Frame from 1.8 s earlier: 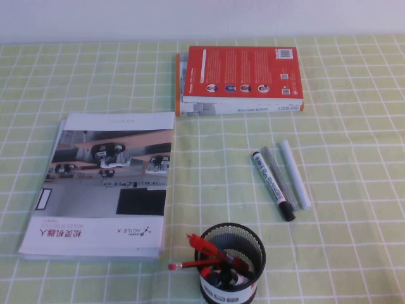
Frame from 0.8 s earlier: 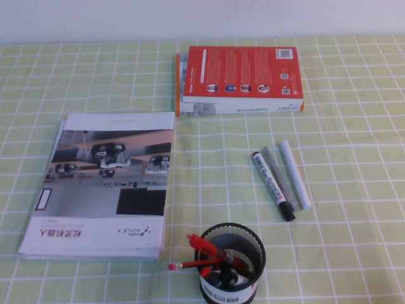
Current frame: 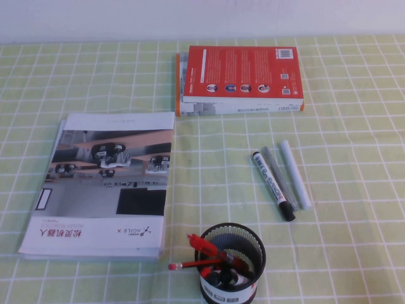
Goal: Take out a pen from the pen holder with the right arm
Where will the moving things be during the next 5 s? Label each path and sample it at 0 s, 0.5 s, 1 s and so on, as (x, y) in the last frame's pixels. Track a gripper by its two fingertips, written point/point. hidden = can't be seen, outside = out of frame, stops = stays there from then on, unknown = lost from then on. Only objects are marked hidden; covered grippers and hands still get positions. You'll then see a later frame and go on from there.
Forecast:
black robot gripper: outside outside outside (318, 222)/(318, 232) (267, 251)/(262, 266) (235, 270)/(229, 303) (240, 261)/(225, 295) (240, 253)/(224, 286) (240, 250)/(223, 282) (239, 248)/(223, 279) (236, 248)/(221, 279)

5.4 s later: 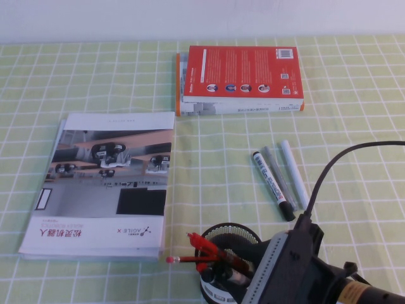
white marker with black cap: (237, 277) (236, 278) (236, 278) (235, 278) (233, 278) (235, 272) (238, 264) (241, 256) (251, 182) (269, 100) (314, 68)
red pencil with eraser: (203, 259) (203, 259) (203, 259) (203, 259) (203, 258) (202, 259) (202, 260) (202, 261) (211, 263) stops
black robot gripper: (233, 247)/(219, 279) (231, 253)/(217, 283) (229, 258)/(216, 286) (227, 260)/(215, 287) (224, 261)/(213, 285) (224, 255)/(215, 276) (225, 249)/(217, 265) (225, 242)/(220, 254) (242, 156)/(232, 169) (268, 71)/(256, 83) (323, 33)/(309, 40)

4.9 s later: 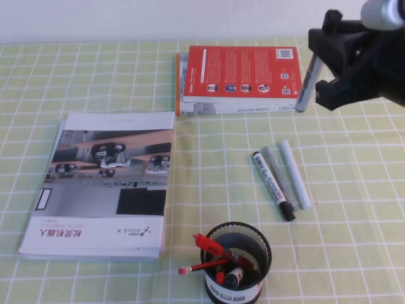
white marker with black cap: (316, 61) (307, 92) (323, 186) (318, 171) (265, 176) (258, 180) (256, 181) stops
black robot gripper: (324, 27)/(311, 34) (317, 59)/(304, 63) (318, 141)/(313, 154) (312, 130)/(305, 139) (258, 145)/(248, 151) (256, 153)/(243, 158) (268, 144)/(255, 148) (294, 115)/(282, 120) (361, 149)/(360, 164) (388, 215)/(390, 228) outside

